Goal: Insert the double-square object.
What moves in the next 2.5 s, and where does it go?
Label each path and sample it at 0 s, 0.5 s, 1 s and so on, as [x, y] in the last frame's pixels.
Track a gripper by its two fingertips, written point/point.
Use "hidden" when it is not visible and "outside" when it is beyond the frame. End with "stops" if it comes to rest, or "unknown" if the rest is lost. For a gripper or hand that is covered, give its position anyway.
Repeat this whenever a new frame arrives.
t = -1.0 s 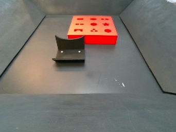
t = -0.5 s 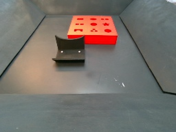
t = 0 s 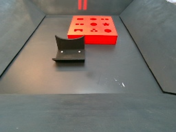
red double-square peg: [83, 1] [80, 6] [78, 12] [78, 13] [79, 14] [78, 19]
robot gripper: outside outside [72, 10]/[83, 10] [72, 10]/[83, 10] [74, 11]/[84, 11] [73, 17]/[83, 17]

